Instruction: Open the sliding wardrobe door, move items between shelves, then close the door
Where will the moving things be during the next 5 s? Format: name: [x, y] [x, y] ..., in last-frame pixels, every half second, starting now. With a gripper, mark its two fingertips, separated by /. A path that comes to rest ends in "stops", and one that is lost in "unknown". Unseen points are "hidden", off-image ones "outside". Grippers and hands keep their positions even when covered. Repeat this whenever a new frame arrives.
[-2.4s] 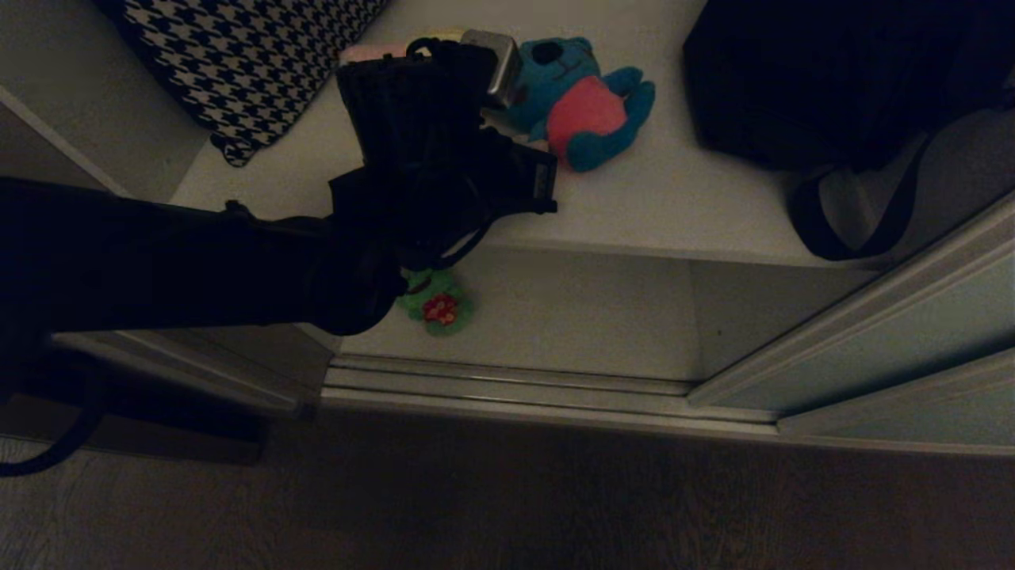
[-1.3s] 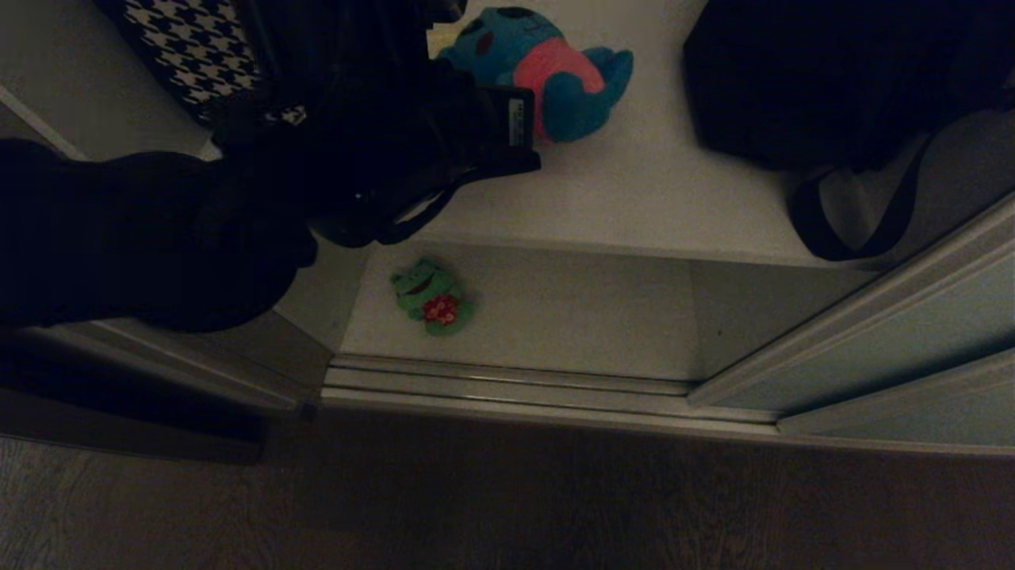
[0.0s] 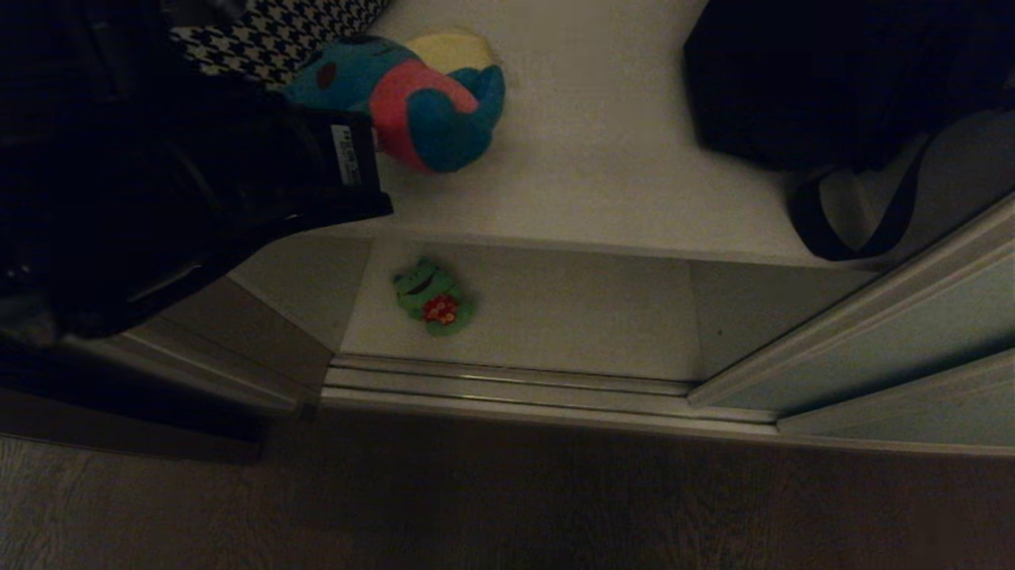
blue plush toy with pink belly: [396, 103] [379, 107] [381, 104] [378, 112] [380, 135] [369, 127] [378, 132] [382, 145] [380, 170] [411, 247] [456, 301]
green plush frog: [433, 298] [431, 298] [429, 295] [444, 283] [444, 283] [444, 283] [446, 275] [447, 252] [446, 249] hidden [429, 181]
robot's left gripper: [358, 131]/[361, 132] [343, 134]/[345, 134] [346, 134]/[348, 134] [348, 138]/[350, 138] [347, 163]/[349, 163] [334, 152]/[337, 152] [343, 157]/[346, 157] [347, 170]/[349, 170] [342, 187]/[344, 188] [378, 279]/[380, 280] [440, 343]/[442, 344]

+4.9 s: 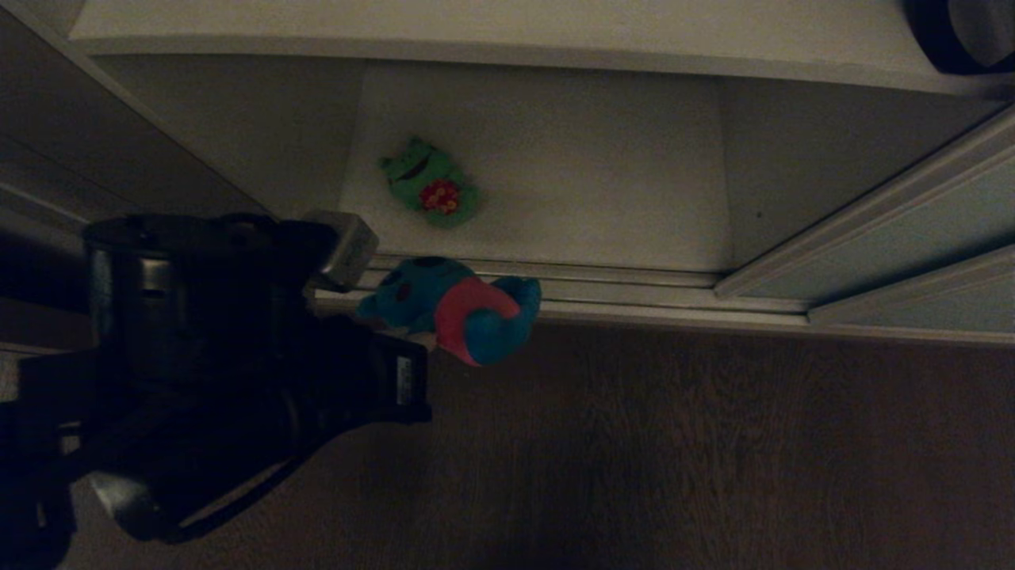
blue plush toy with pink belly: [449, 310] [476, 274] [503, 238] [516, 224] [519, 226] [522, 228] [523, 228] [516, 246] stops
robot's left gripper: [422, 332]/[424, 332] [492, 331]/[493, 331] [514, 270]/[515, 270] [502, 240]/[503, 240] [514, 238]/[515, 238] [513, 256]/[524, 257] [492, 238]/[534, 239] [474, 214]/[531, 213] [472, 232]/[534, 235] [481, 240]/[536, 245] [510, 299]/[512, 300]

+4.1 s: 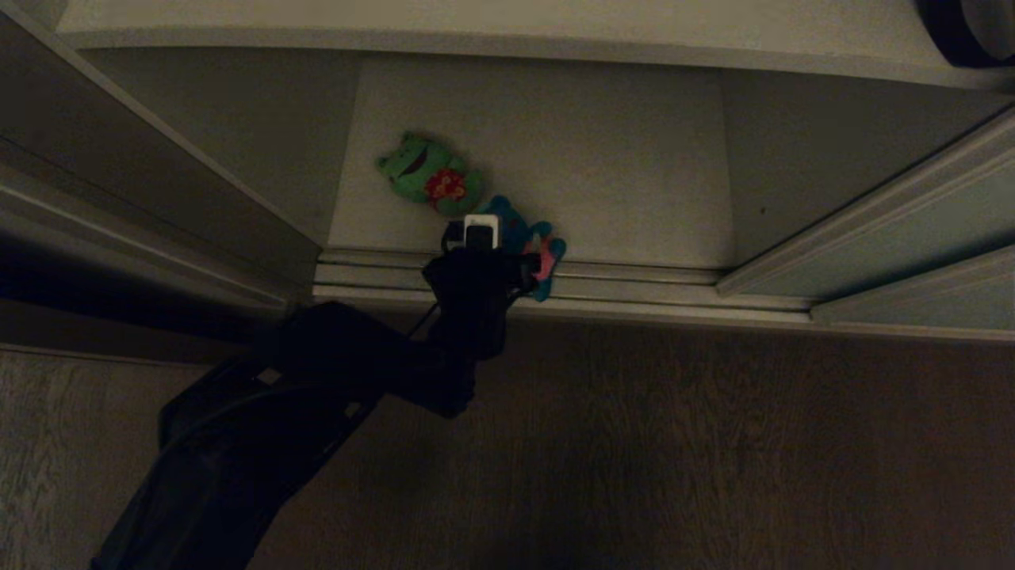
robot's left gripper: [471, 230]/[533, 233] [485, 246]/[533, 251] [511, 302]/[512, 302] [514, 318]/[515, 318] [521, 290]/[522, 290] [522, 266]/[523, 266] [523, 263]/[524, 263] [521, 254]/[521, 254] [528, 264]/[529, 265] [541, 273]/[542, 273] [543, 256]/[544, 256]

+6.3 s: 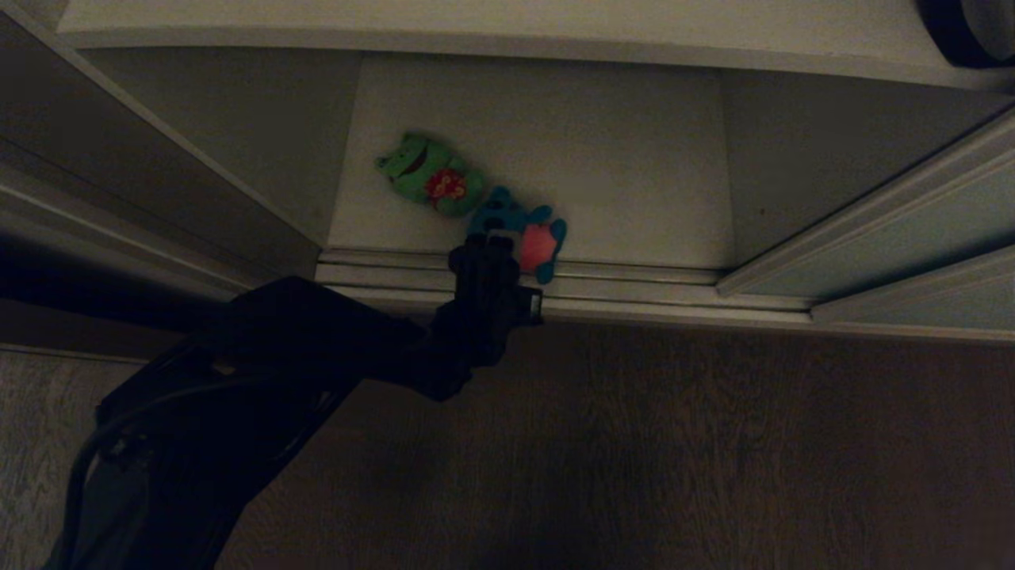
green plush frog: [430, 174] [430, 174] [430, 174] [430, 174] [430, 174] [430, 174] [430, 174] [429, 184] [428, 195] stops
robot's left gripper: [516, 281]/[517, 281] [507, 278]/[508, 278] [513, 283]/[514, 283] [515, 258]/[515, 258] [518, 239]/[519, 239] [512, 238]/[513, 239] [514, 264]/[515, 264] [515, 268]/[516, 269] [520, 262]/[521, 262] stops

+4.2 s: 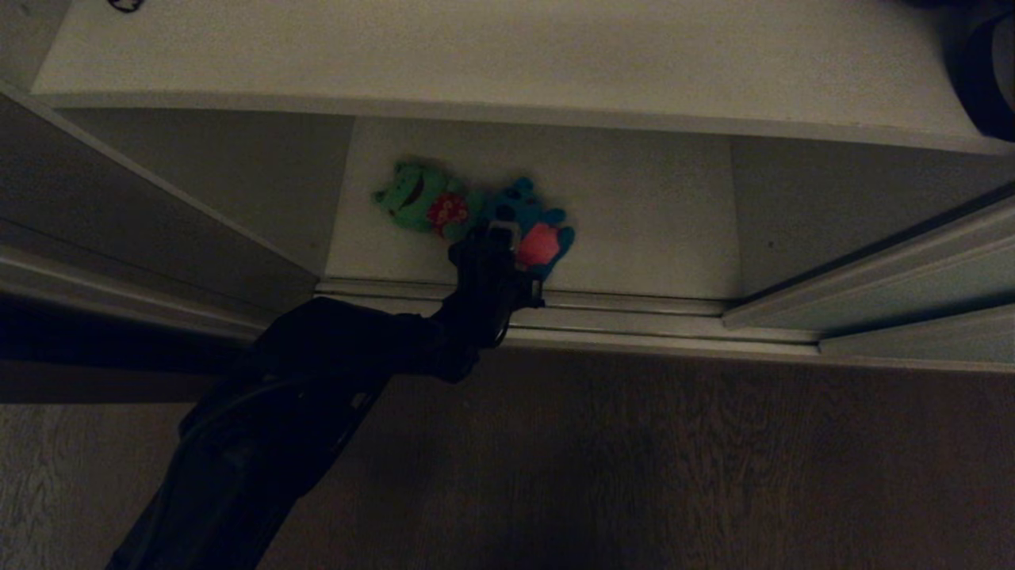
robot's left gripper: [520, 264]/[521, 264] [520, 245]/[520, 245] [509, 274]/[510, 274] [471, 322]/[472, 322] [408, 307]/[410, 307] [292, 220]/[294, 220] [263, 65]/[265, 65] [282, 15]/[284, 15] outside [251, 18]/[254, 18] [307, 79]/[309, 79]

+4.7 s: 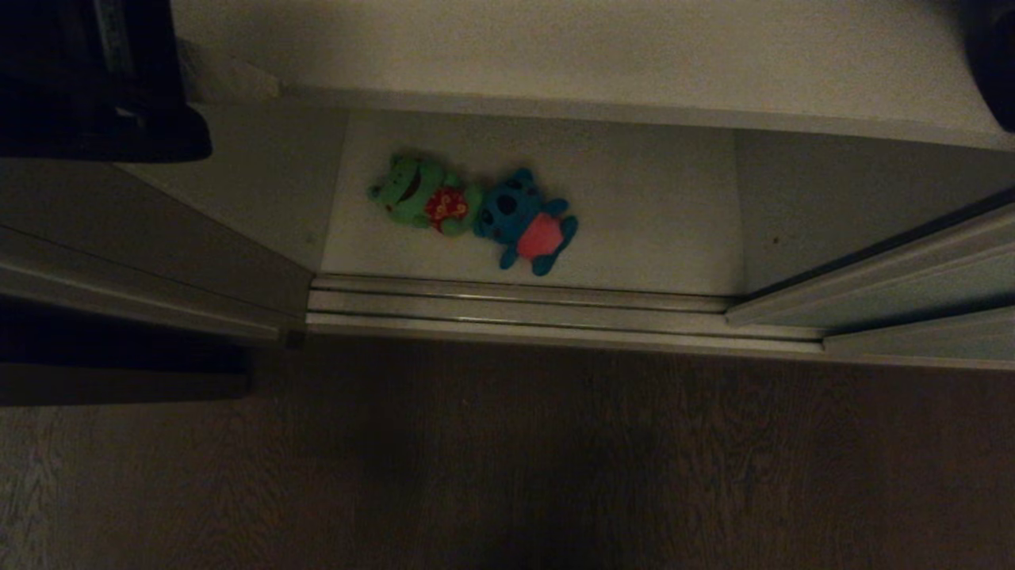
blue plush toy with pink belly: [525, 222] [525, 228] [525, 234] [525, 250] [525, 264] stops
green plush frog: [427, 195] [430, 202] [433, 209] [438, 228] [442, 243] stops
robot's left gripper: [265, 78]/[267, 79] [317, 73]/[319, 73] outside outside [292, 15]/[295, 16] [334, 6]/[336, 7] [361, 24]/[363, 24] [382, 42]/[383, 43] [360, 27]/[405, 33] [361, 56]/[439, 54] [361, 63]/[447, 57]

